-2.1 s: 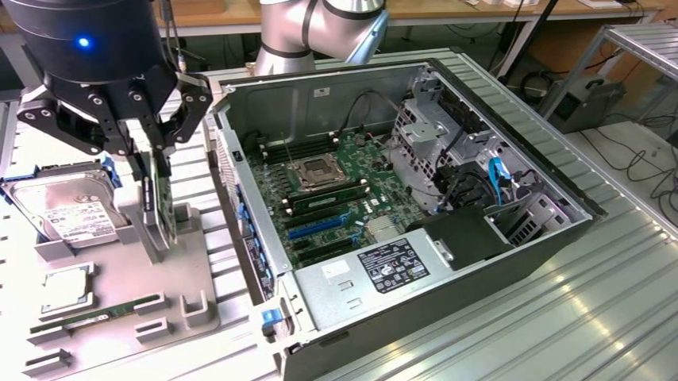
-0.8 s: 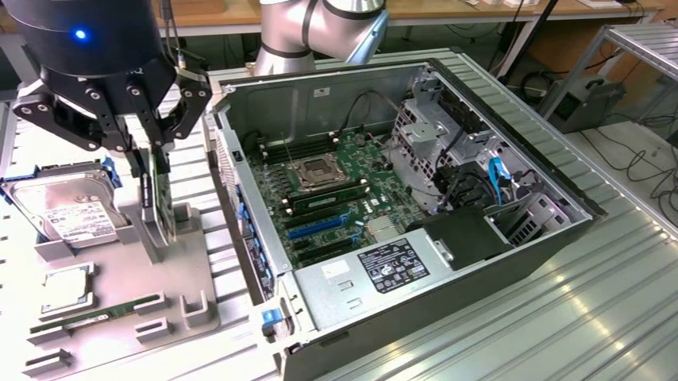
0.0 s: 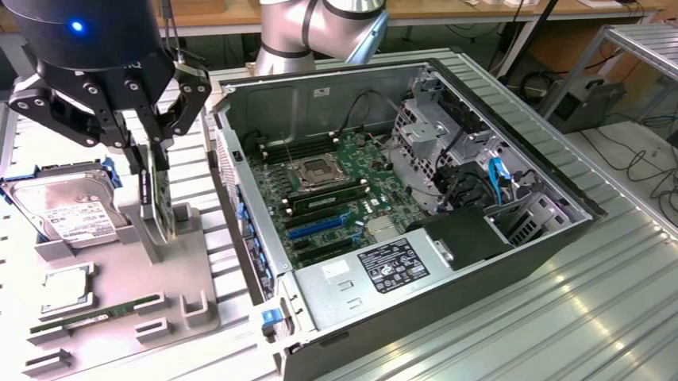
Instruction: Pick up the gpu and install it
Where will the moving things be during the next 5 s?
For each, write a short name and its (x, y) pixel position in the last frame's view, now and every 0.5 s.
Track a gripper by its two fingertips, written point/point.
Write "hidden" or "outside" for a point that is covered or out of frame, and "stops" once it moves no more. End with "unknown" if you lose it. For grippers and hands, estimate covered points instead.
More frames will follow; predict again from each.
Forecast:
graphics card: (153, 181) (153, 180) (152, 178) (151, 176) (151, 174) (150, 173) (150, 173) (153, 171) (156, 171) (160, 171) (166, 169)
gripper: (161, 163)/(142, 166) (160, 162)/(141, 165) (160, 160)/(140, 163) (159, 158)/(139, 161) (158, 155)/(139, 158) (158, 154)/(138, 156) (158, 153)/(138, 156) (160, 153)/(140, 156) (163, 152)/(143, 155) (167, 152)/(148, 154) (173, 151)/(154, 153)

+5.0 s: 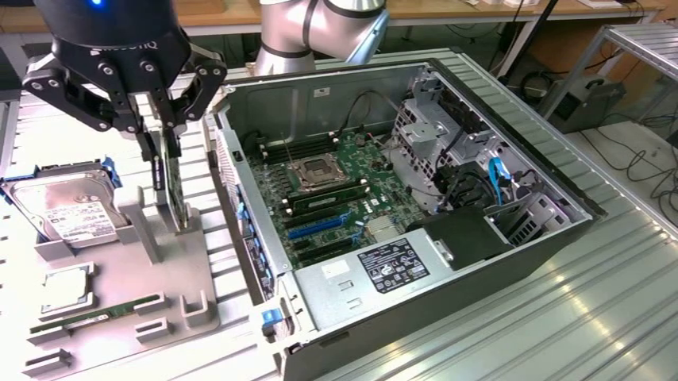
graphics card: (166, 169) (170, 168) (175, 167) (179, 166) (185, 164) (200, 161) (215, 157) (230, 154) (245, 150) stops
gripper: (173, 151)/(154, 153) (178, 150)/(159, 152) (182, 149)/(163, 152) (187, 148)/(168, 151) (191, 147)/(172, 150) (194, 147)/(176, 149) (220, 142)/(203, 144) (240, 138)/(223, 141) (250, 136)/(234, 139) stops

